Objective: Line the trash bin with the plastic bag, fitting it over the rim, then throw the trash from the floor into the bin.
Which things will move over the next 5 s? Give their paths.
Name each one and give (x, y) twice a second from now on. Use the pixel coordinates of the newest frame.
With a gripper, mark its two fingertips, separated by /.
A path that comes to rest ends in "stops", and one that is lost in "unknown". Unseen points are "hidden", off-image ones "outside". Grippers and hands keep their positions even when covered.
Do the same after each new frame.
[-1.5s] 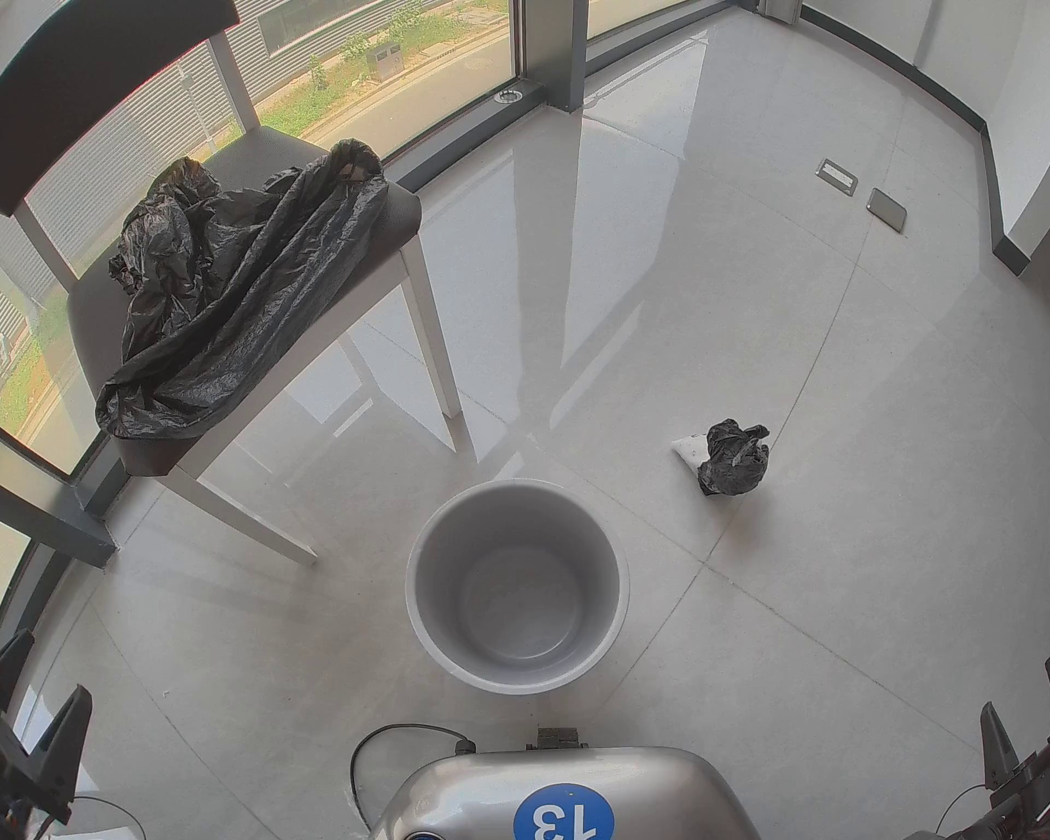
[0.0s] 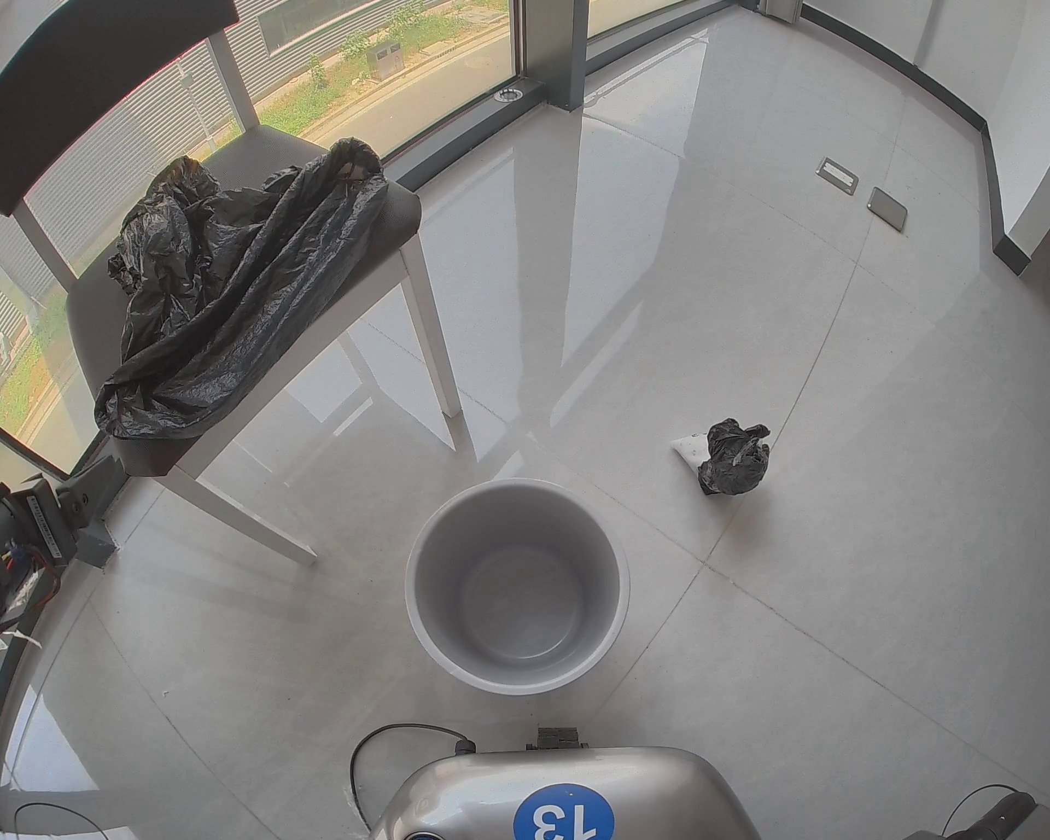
black plastic trash bag: (235, 282) (235, 282) (235, 282) (235, 282) (235, 282) (236, 282) (243, 279) (255, 274) (276, 265) (304, 253) (333, 245)
robot's left gripper: (44, 481)/(113, 467) (49, 447)/(118, 426) (55, 432)/(124, 406) (65, 420)/(134, 391) (78, 412)/(147, 384) (94, 405)/(163, 378) (130, 392)/(137, 390) (164, 375)/(170, 375) (202, 350)/(207, 351) (220, 306)/(225, 306) (215, 284)/(221, 284)

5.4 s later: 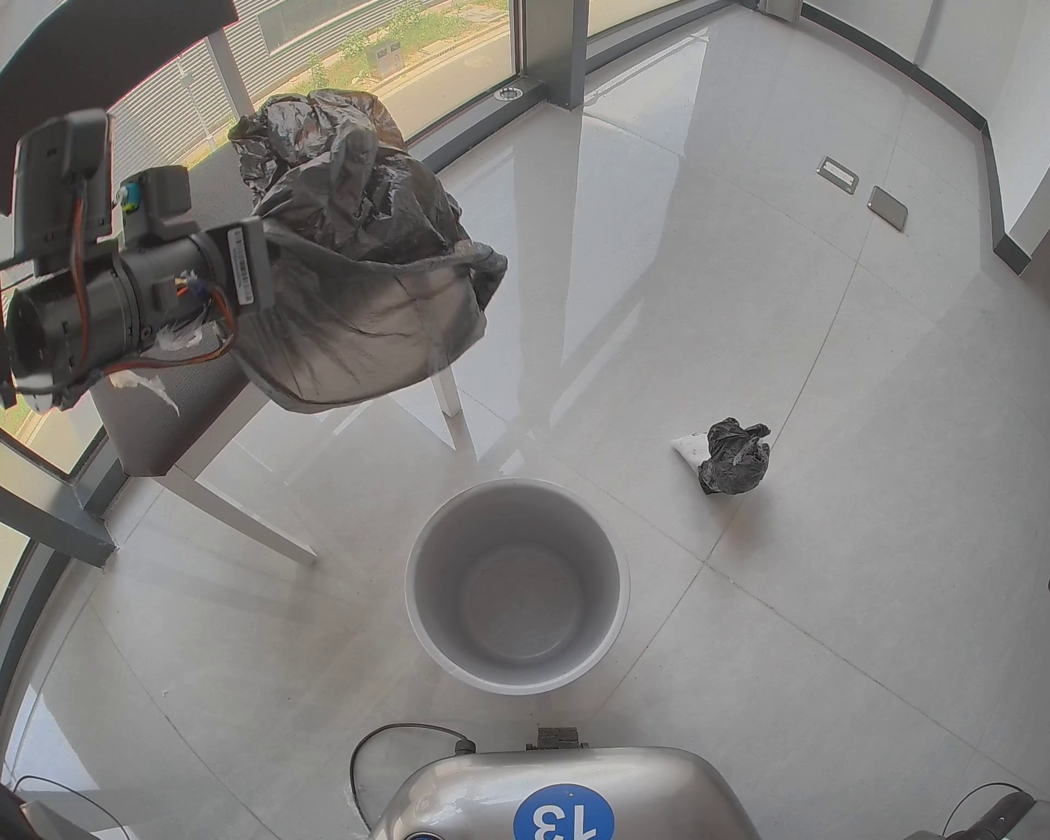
black plastic trash bag: (359, 256) (417, 262) (427, 251) (468, 230) (464, 227) (464, 238) (463, 242) (460, 224) (462, 213) (473, 206) (474, 220)
robot's left gripper: (275, 255)/(281, 254) (330, 175)/(337, 172) (388, 103)/(396, 98) (422, 48)/(432, 41) (436, 7)/outside outside outside outside outside outside outside
robot's right gripper: outside (1030, 529)/outside (925, 519)/(965, 440) (842, 535)/(891, 453) (785, 441)/(840, 378) (746, 392)/(807, 338) (737, 368)/(800, 320) (705, 352)/(771, 305) (669, 352)/(739, 303) (675, 354)/(720, 322) (709, 367)/(713, 365)

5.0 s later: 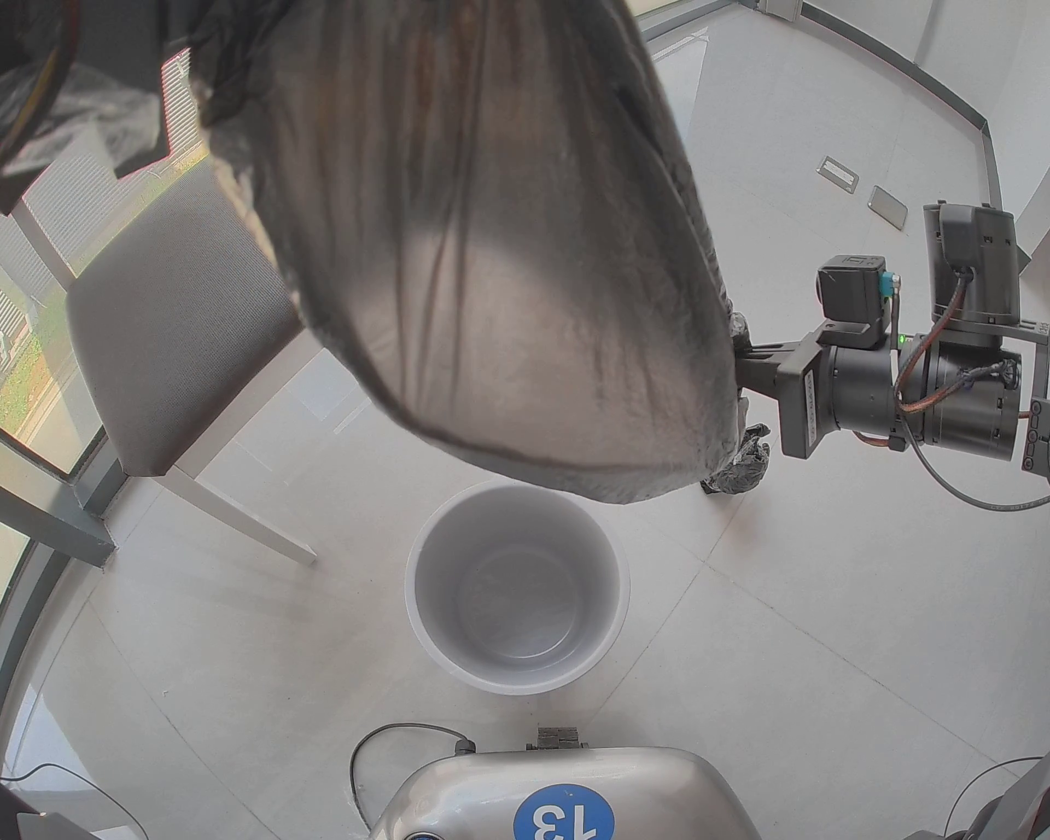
black plastic trash bag: (474, 220) (527, 481) (534, 595) (553, 654) (560, 655) (561, 646) (561, 646) (555, 629) (543, 604) (525, 589) (525, 589)
robot's left gripper: outside (496, 387)/(509, 388) (467, 485)/(478, 487) (516, 561)/(526, 562) (509, 558)/(517, 558) (497, 556)/(504, 555) (500, 563)/(507, 562) (494, 543)/(499, 541) (451, 538)/(456, 536) (425, 530)/(430, 528) (428, 519)/(433, 517)
robot's right gripper: (709, 367)/(713, 365) (754, 492)/(757, 488) (742, 616)/(745, 611) (737, 687)/(740, 683) (740, 685)/(742, 681) (710, 673)/(713, 669) (694, 672)/(697, 669) (692, 660)/(694, 657) (666, 607)/(669, 605) (644, 575)/(647, 573) (642, 588)/(664, 573)

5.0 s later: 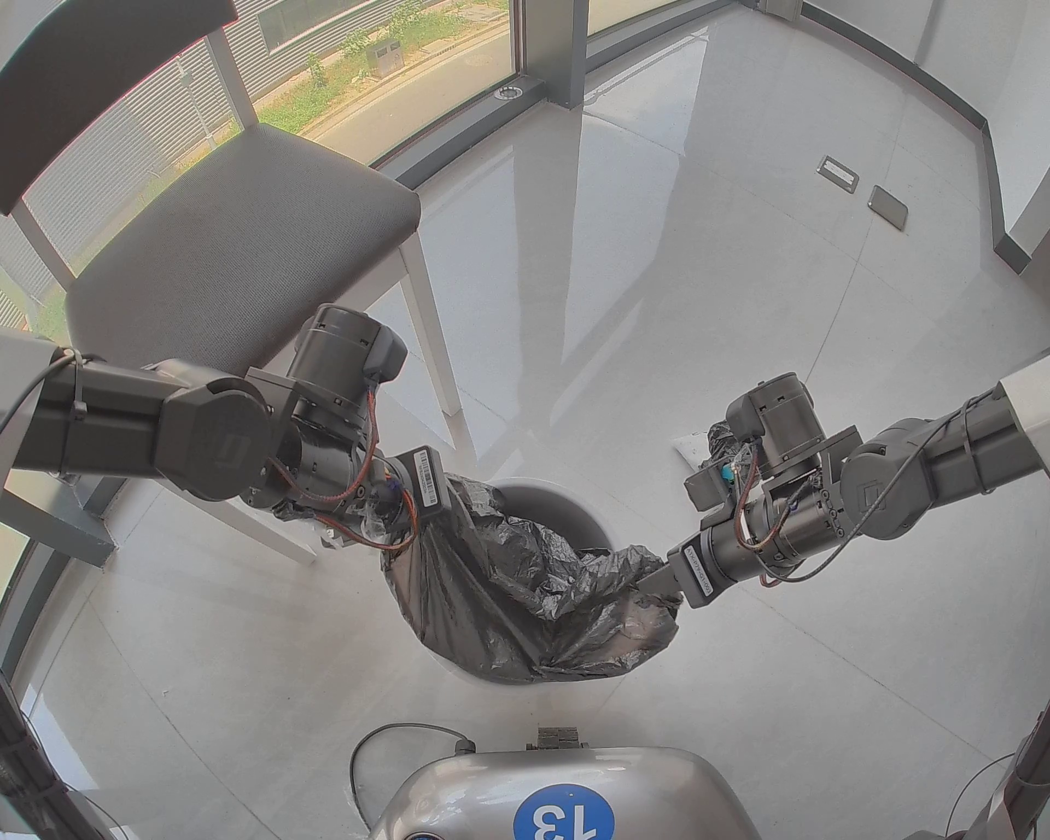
black plastic trash bag: (525, 589) (524, 578) (523, 579) (529, 579) (530, 578) (530, 576) (530, 575) (530, 574) (532, 574) (540, 573) (545, 570)
robot's left gripper: (428, 519)/(433, 517) (418, 502)/(423, 500) (403, 503)/(432, 493) (360, 506)/(448, 475) (356, 469)/(454, 439) (362, 427)/(470, 404) (363, 412)/(473, 386) (366, 406)/(475, 378) (355, 406)/(464, 377) stops
robot's right gripper: (642, 588)/(664, 573) (631, 584)/(694, 540) (606, 596)/(671, 544) (602, 595)/(661, 531) (559, 606)/(613, 532) (556, 604)/(598, 522) (553, 590)/(595, 509) (560, 563)/(563, 557) (558, 555)/(560, 551) (609, 513)/(611, 509) (617, 477)/(620, 474)

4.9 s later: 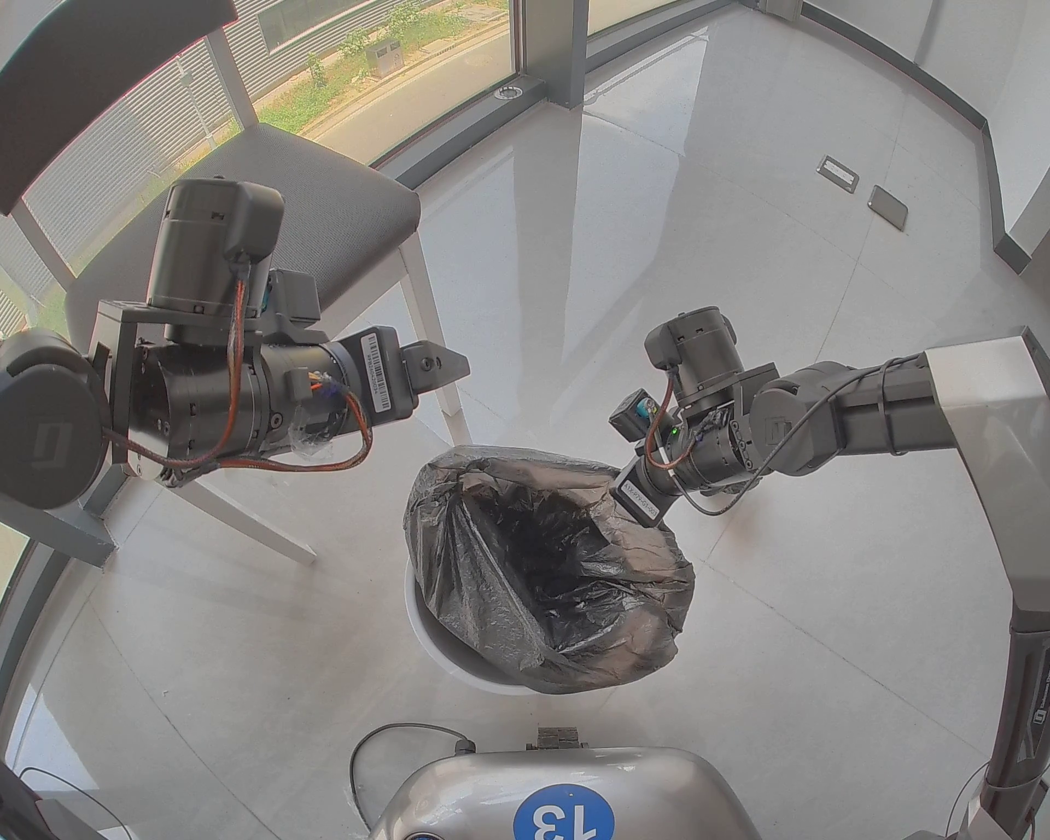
black plastic trash bag: (546, 569) (539, 573) (532, 577) (532, 577) (532, 577) (535, 578) (533, 582) stops
robot's left gripper: (358, 406)/(466, 376) (358, 412)/(466, 384) (365, 493)/(475, 506) (351, 526)/(454, 540) (358, 537)/(456, 553) (377, 539)/(471, 554) (414, 554)/(419, 555) (369, 573)/(374, 574) (361, 584)/(370, 586) (375, 588)/(480, 613) (423, 606)/(530, 635)
robot's right gripper: (619, 482)/(622, 479) (585, 509)/(641, 449) (597, 520)/(664, 455) (643, 533)/(712, 459) (650, 523)/(720, 449) (651, 522)/(721, 448) (651, 521)/(721, 448) (651, 519)/(721, 445) (650, 518)/(721, 444) (648, 529)/(717, 453) (651, 540)/(720, 463)

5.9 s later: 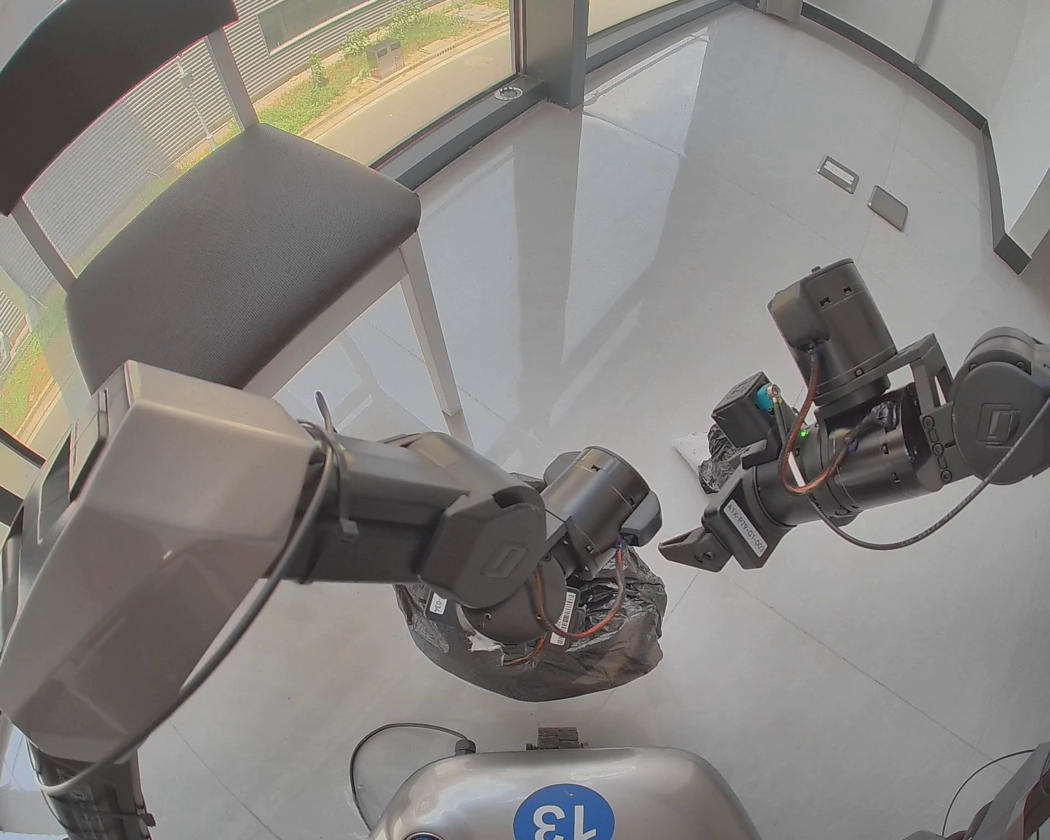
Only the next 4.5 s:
robot's left gripper: (451, 600)/(552, 628) (451, 607)/(549, 638) (449, 613)/(545, 642) (493, 634)/(497, 635) (467, 649)/(472, 650) (454, 661)/(458, 662) (459, 655)/(464, 656) (423, 601)/(536, 622) (391, 555)/(510, 569) (442, 444)/(556, 444)
robot's right gripper: (665, 548)/(733, 469) (683, 561)/(750, 479) (689, 558)/(757, 476) (697, 550)/(764, 469) (697, 548)/(765, 468) (697, 548)/(765, 467) (702, 548)/(769, 469) (762, 564)/(825, 493) (818, 549)/(879, 493) (834, 550)/(894, 503)

